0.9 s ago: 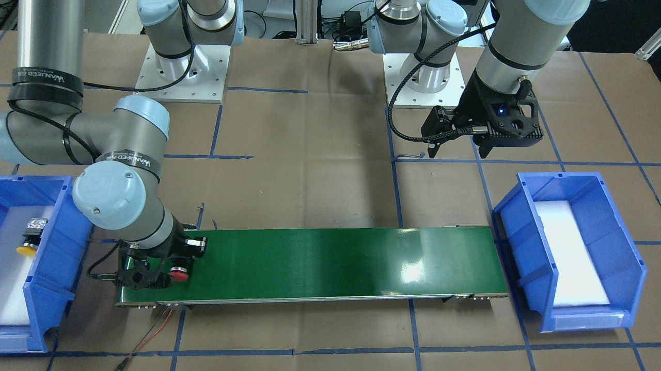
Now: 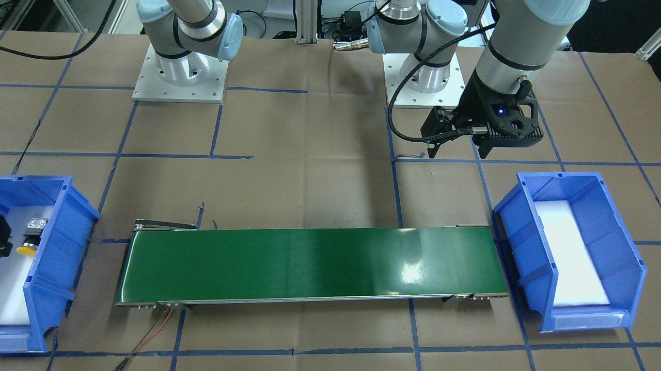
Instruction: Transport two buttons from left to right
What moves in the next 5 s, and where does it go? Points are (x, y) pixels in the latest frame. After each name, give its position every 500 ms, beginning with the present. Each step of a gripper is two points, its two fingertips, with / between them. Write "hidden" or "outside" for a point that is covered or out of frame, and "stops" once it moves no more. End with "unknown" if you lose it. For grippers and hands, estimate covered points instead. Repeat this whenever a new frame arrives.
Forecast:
robot's right gripper: (7, 251)/outside outside (3, 289)/outside (21, 287)/(1, 288) (13, 286)/outside outside (160, 236)/(98, 243) (229, 169)/(175, 174) (221, 123)/(169, 127) (204, 109)/(152, 112) (200, 109)/(148, 111)

